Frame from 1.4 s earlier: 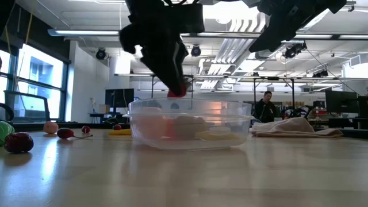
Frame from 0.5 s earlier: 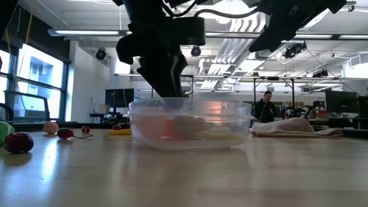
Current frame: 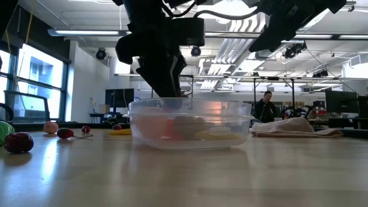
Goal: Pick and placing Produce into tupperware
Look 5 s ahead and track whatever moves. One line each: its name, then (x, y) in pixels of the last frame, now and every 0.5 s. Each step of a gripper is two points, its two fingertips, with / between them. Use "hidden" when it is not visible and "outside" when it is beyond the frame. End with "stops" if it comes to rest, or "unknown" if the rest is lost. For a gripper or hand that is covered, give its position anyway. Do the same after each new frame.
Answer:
brown toy potato: (189, 127) (194, 127) (199, 127) (200, 127) (200, 127) (203, 127) (208, 127) stops
robot's left gripper: (180, 98)/(176, 99) (180, 98)/(177, 99) (179, 107)/(175, 108) (180, 106)/(176, 107) (179, 106)/(176, 107) (180, 106)/(175, 107) (179, 101)/(174, 101) (147, 68)/(147, 66) (131, 102)/(135, 100) (125, 116)/(127, 116) (129, 123)/(131, 123)

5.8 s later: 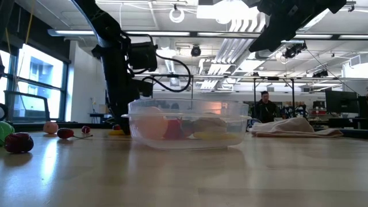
yellow baby corn: (122, 132) (122, 132) (122, 132) (122, 132) (122, 132) (136, 107) (150, 83) (169, 74) (180, 94) (180, 109) (178, 115)
robot's left gripper: (129, 127)/(130, 127) (128, 127)/(129, 127) (128, 127)/(129, 127) (131, 126)/(131, 127) (131, 126)/(131, 127) (131, 126)/(131, 126) (152, 87)/(152, 86) (178, 47)/(178, 47) (188, 88)/(188, 88) (185, 101)/(185, 101) (184, 101)/(184, 102)

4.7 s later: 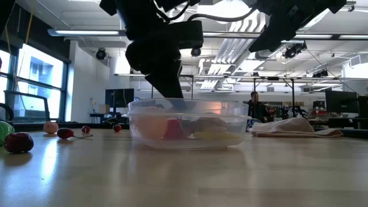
robot's left gripper: (186, 101)/(186, 101) (185, 101)/(184, 102) (180, 85)/(180, 85) (150, 65)/(151, 65) (129, 89)/(131, 88) (122, 103)/(124, 103) (122, 108)/(123, 107) (121, 109)/(122, 109) (119, 114)/(119, 114) (118, 119)/(119, 118) (118, 126)/(119, 126)

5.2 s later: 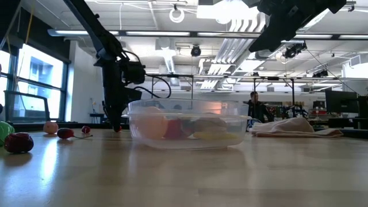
small red fruit: (117, 128) (117, 128) (117, 128) (116, 128) (115, 128) (114, 128) (113, 128) (113, 128) (129, 94) (145, 61) (173, 67)
robot's left gripper: (119, 126)/(120, 126) (121, 125)/(122, 126) (119, 126)/(120, 126) (117, 126)/(119, 126) (114, 126)/(116, 127) (113, 125)/(115, 127) (113, 126)/(114, 126) (113, 126)/(115, 126) (121, 111)/(122, 110) (147, 64)/(147, 62) (178, 62)/(178, 60)

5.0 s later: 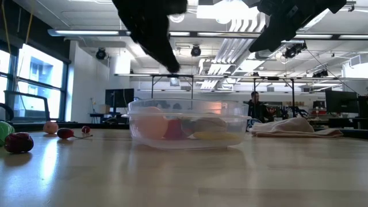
small red fruit: (173, 67) (168, 105) (167, 108) (166, 108) (165, 110) stops
robot's left gripper: (178, 62)/(178, 60) (179, 101)/(179, 101) (174, 104)/(174, 104) (174, 104)/(174, 104) (173, 104)/(172, 105) (170, 102)/(169, 102) (157, 78)/(156, 77) (128, 42)/(129, 42) (107, 77)/(114, 76) (100, 89)/(111, 87) (87, 94)/(98, 93)

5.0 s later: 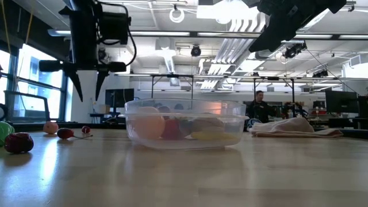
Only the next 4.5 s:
small dark red fruit: (86, 130) (86, 130) (86, 130) (86, 130) (86, 130) (86, 130) (86, 130) (87, 129) (92, 127) (97, 125)
robot's left gripper: (87, 94)/(98, 93) (83, 110)/(95, 109) (84, 119)/(95, 119) (83, 119)/(94, 119) (85, 125)/(96, 125) (83, 125)/(95, 125) (83, 128)/(92, 128) (84, 128)/(90, 128) (85, 128)/(91, 128) (96, 121)/(102, 121)

